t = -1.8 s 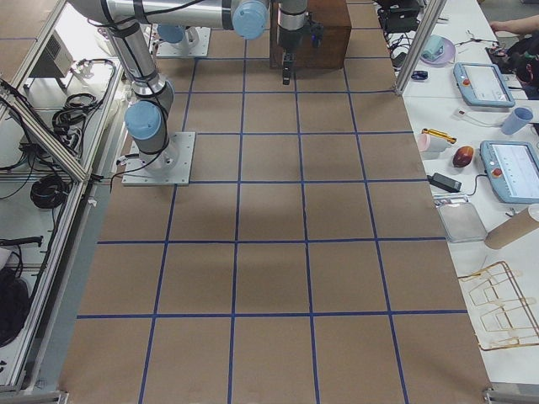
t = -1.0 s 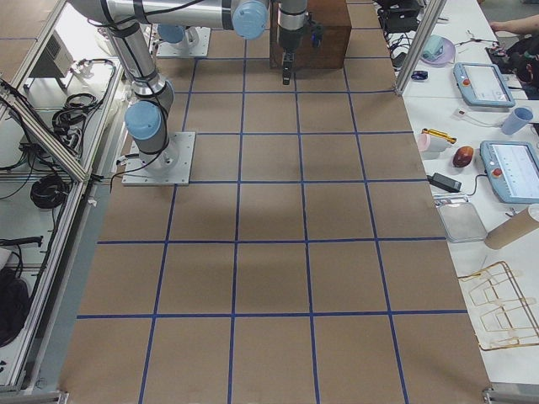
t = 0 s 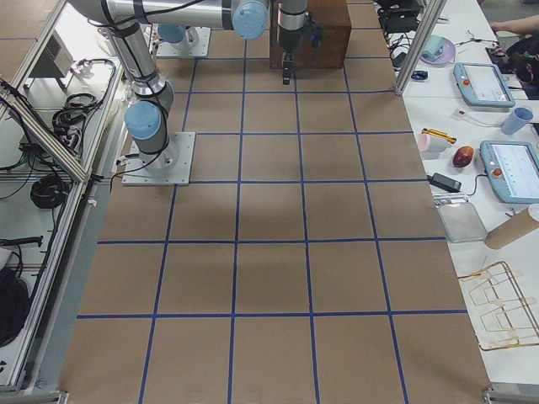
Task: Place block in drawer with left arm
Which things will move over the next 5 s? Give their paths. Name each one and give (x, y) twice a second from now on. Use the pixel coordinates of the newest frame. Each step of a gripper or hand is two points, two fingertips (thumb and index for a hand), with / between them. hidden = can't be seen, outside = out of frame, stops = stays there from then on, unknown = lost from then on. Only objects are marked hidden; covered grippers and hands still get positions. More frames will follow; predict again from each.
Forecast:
robot's left gripper: outside outside outside outside outside outside (294, 2)/(296, 4) (294, 5)/(296, 7) (294, 6)/(296, 8) (294, 5)/(296, 8) (293, 1)/(295, 4)

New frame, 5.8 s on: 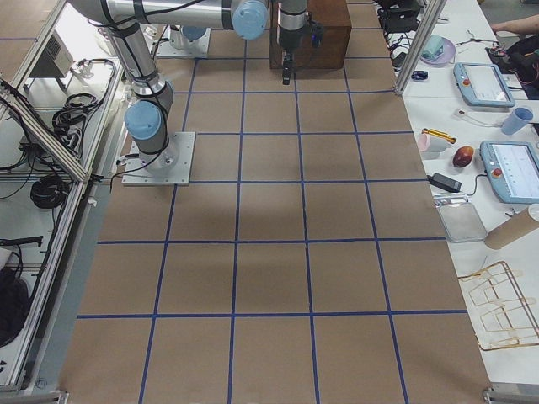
robot's left gripper: outside/(295, 1) outside outside outside outside outside outside outside outside outside outside

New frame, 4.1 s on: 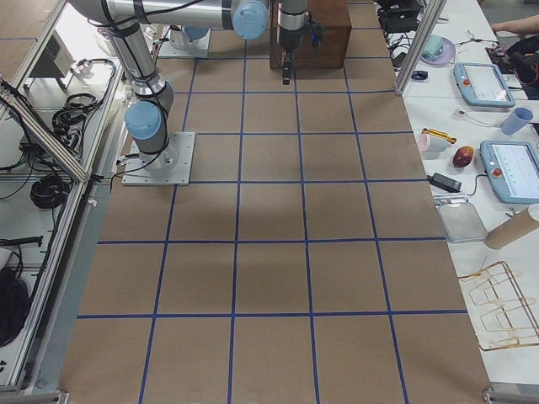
robot's left gripper: outside outside outside outside outside outside outside outside outside outside/(295, 0) outside/(296, 0)

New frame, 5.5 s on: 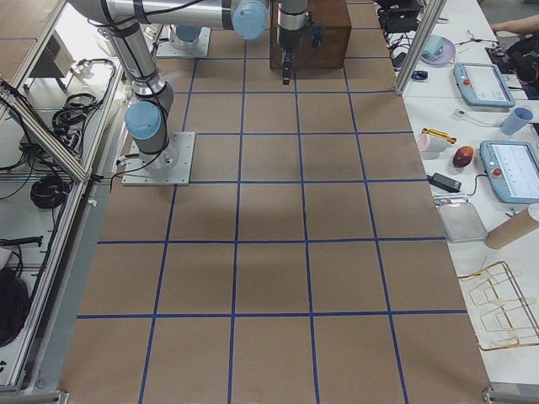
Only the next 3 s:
hand: (494, 31)/(490, 28) (502, 35)/(497, 33) (510, 39)/(503, 38) stops

